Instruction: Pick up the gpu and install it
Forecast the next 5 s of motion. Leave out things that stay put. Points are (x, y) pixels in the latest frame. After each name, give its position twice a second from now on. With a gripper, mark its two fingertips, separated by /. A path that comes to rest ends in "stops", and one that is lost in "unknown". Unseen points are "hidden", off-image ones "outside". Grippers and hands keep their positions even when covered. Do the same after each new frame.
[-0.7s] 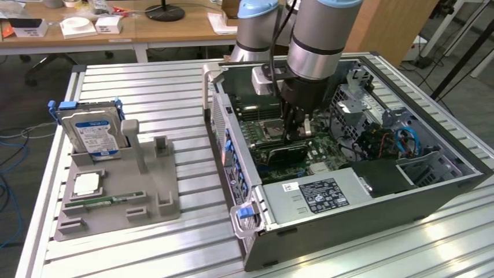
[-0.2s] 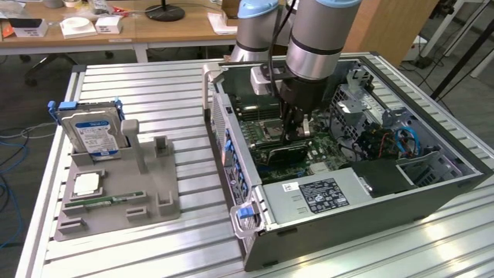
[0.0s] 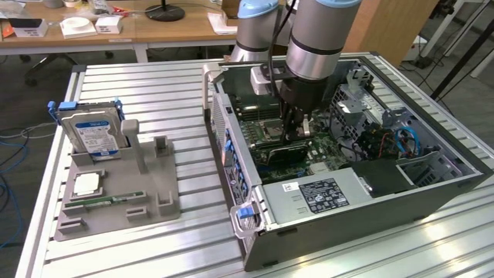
black robot gripper: (287, 144)/(286, 139) (287, 144)/(286, 139) (286, 144)/(285, 139) (283, 144)/(282, 139) (280, 144)/(279, 139) (276, 144)/(276, 139) (269, 144)/(268, 139) (263, 144)/(262, 140) (260, 144)/(259, 139) (256, 143)/(256, 139) (253, 142)/(252, 138)

